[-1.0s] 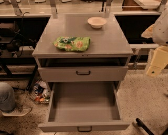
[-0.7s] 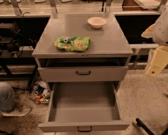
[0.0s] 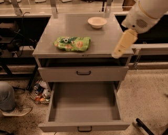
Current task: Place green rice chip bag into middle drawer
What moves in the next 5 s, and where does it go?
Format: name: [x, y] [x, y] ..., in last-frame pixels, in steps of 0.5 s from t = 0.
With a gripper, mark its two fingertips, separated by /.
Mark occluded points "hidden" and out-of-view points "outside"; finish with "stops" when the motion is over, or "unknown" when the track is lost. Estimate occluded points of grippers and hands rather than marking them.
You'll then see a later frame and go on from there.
green rice chip bag: [72, 44] [72, 44] [72, 44] [72, 44] [72, 44] [72, 44] [72, 44] [72, 44] [73, 43] [79, 41] [85, 46]
robot gripper: [115, 57]/[122, 25] [102, 51]/[112, 22] [91, 44]/[103, 17] [71, 38]/[79, 15] [54, 38]/[60, 16] [55, 44]/[63, 23] [59, 46]/[68, 27] [63, 46]/[70, 32] [66, 46]/[68, 41] [73, 41]/[75, 38] [80, 45]/[81, 42]

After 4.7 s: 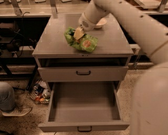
green rice chip bag: [81, 41] [87, 49] [92, 56] [95, 67] [93, 82] [91, 94] [88, 97] [85, 98] [83, 99] [81, 101] [78, 102]
robot gripper: [76, 40]/[77, 37] [81, 47]/[83, 45] [87, 55]/[88, 52] [90, 65]/[91, 61] [88, 80]/[89, 76] [86, 91]/[87, 88] [84, 95]/[85, 92] [82, 96]/[82, 93] [80, 97]/[80, 94] [78, 99]/[79, 95] [75, 100]/[79, 94]

